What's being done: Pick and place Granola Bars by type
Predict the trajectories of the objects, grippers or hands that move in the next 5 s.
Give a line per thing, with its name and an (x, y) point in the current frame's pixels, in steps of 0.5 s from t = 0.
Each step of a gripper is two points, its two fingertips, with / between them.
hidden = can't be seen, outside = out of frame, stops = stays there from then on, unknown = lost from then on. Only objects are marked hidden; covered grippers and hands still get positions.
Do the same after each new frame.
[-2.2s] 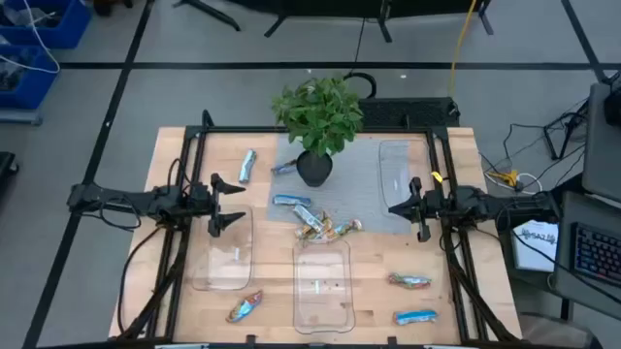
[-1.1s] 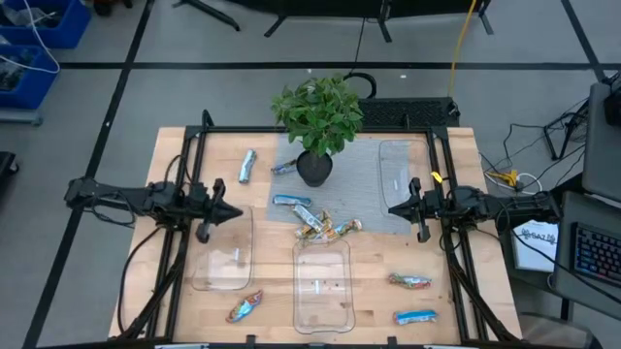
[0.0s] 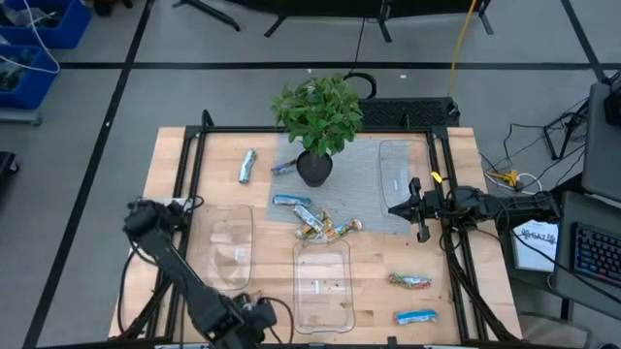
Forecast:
blue and red granola bar: (244, 306) (244, 306) (244, 306) (245, 306) (251, 308) (259, 312) (273, 301) (308, 263) (336, 218) (340, 196) (340, 200)
robot's left gripper: (263, 337)/(263, 338) (237, 333)/(237, 333) (235, 322)/(242, 331) (227, 305)/(235, 315) (231, 317)/(235, 322) (244, 322)/(244, 322) (247, 308)/(248, 308) (283, 258)/(283, 258) (314, 203)/(314, 203) (325, 191)/(325, 191) (324, 194)/(324, 195)
robot's right gripper: (389, 210)/(389, 210) (388, 210)/(388, 210) (385, 215)/(385, 215) (384, 215)/(384, 215) (384, 215)/(384, 215) (384, 215)/(384, 215) (384, 215)/(384, 215) (385, 212)/(385, 212) (387, 207)/(387, 207) (381, 206)/(382, 190) (359, 201)/(362, 185)

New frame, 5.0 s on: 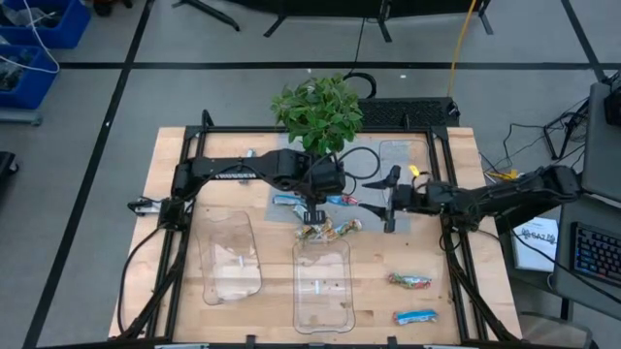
blue and red granola bar: (340, 200) (340, 200) (340, 201) (341, 202) (342, 199) (343, 200) (351, 196) (361, 191) (371, 186) (380, 183) (391, 171)
robot's left gripper: (324, 194)/(324, 195) (323, 193)/(323, 193) (317, 192)/(317, 192) (326, 193)/(326, 194) (327, 196)/(327, 197) (330, 193)/(331, 198) (331, 199)/(330, 204) (327, 211)/(326, 217) (310, 223)/(308, 229) (269, 214)/(268, 220) (259, 217)/(258, 222)
robot's right gripper: (359, 201)/(362, 185) (345, 209)/(346, 192) (346, 216)/(346, 200) (346, 213)/(346, 196) (345, 204)/(348, 188) (346, 198)/(347, 196) (353, 193)/(353, 191) (367, 187)/(367, 186) (379, 184)/(380, 183) (387, 185)/(387, 183) (398, 171)/(399, 170)

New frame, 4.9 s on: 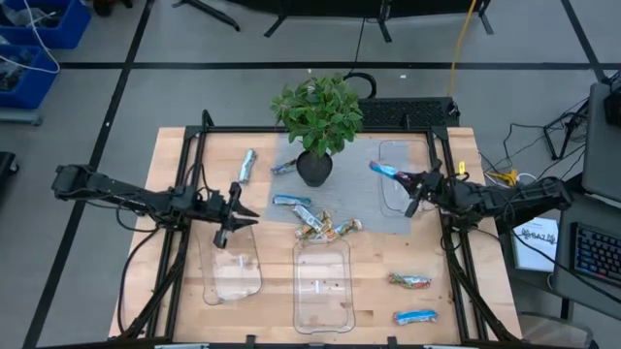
blue and red granola bar: (390, 173) (397, 166) (402, 166) (395, 191) stops
robot's left gripper: (259, 217)/(258, 222) (259, 217)/(258, 222) (259, 217)/(258, 223) (260, 217)/(258, 222) (260, 214)/(259, 220) (244, 206)/(243, 212) stops
robot's right gripper: (397, 173)/(397, 172) (402, 168)/(403, 167) (406, 167)/(407, 166) (404, 169)/(409, 165) (404, 169)/(409, 165) (395, 179)/(399, 174) (384, 222)/(383, 217) (392, 273)/(392, 270) (411, 295)/(412, 295) (421, 285)/(421, 285) (423, 276)/(423, 276)

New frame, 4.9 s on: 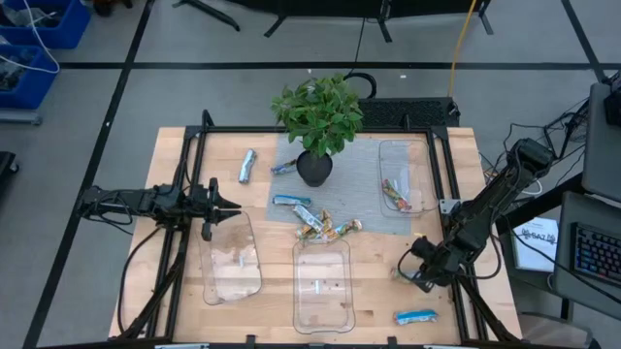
green and red granola bar: (410, 278) (397, 271) (391, 271) (389, 271) (390, 271) (390, 271) (390, 268) (389, 265) (387, 259) (395, 247) (388, 246)
robot's right gripper: (423, 278)/(423, 278) (408, 274)/(408, 274) (384, 263)/(384, 263) (387, 267)/(387, 267) (388, 269)/(389, 264) (386, 270)/(387, 265) (382, 268)/(383, 261) (378, 266)/(378, 264) (375, 259)/(375, 259) (390, 243)/(390, 243) (382, 246)/(382, 246)

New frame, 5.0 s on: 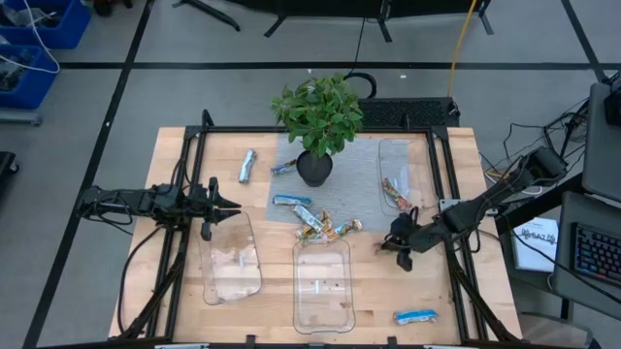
green and red granola bar: (388, 246) (369, 238) (374, 218) (392, 181) (399, 169) (397, 174) stops
robot's right gripper: (382, 246)/(382, 246) (367, 234)/(367, 234) (373, 213)/(373, 213) (396, 168)/(396, 168) (408, 166)/(408, 166) (405, 170)/(405, 170) (400, 175)/(400, 175) (398, 175)/(398, 175) (398, 172)/(398, 172) (398, 172)/(399, 172) (393, 168)/(397, 166)

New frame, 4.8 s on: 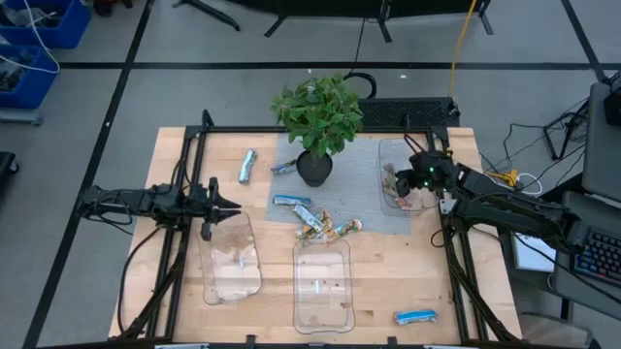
blue granola bar: (415, 317) (415, 317) (415, 317) (415, 317) (415, 317) (415, 315) (414, 307) (395, 295) (384, 279) (378, 266) (378, 265)
robot's right gripper: (396, 172)/(399, 170) (381, 173)/(382, 169) (396, 250)/(390, 245) (400, 315)/(400, 315) (406, 336)/(406, 336) (424, 333)/(424, 333) (426, 313)/(426, 313) (397, 289)/(397, 289) (390, 274)/(390, 274) (384, 261)/(384, 261) (385, 266)/(386, 265)

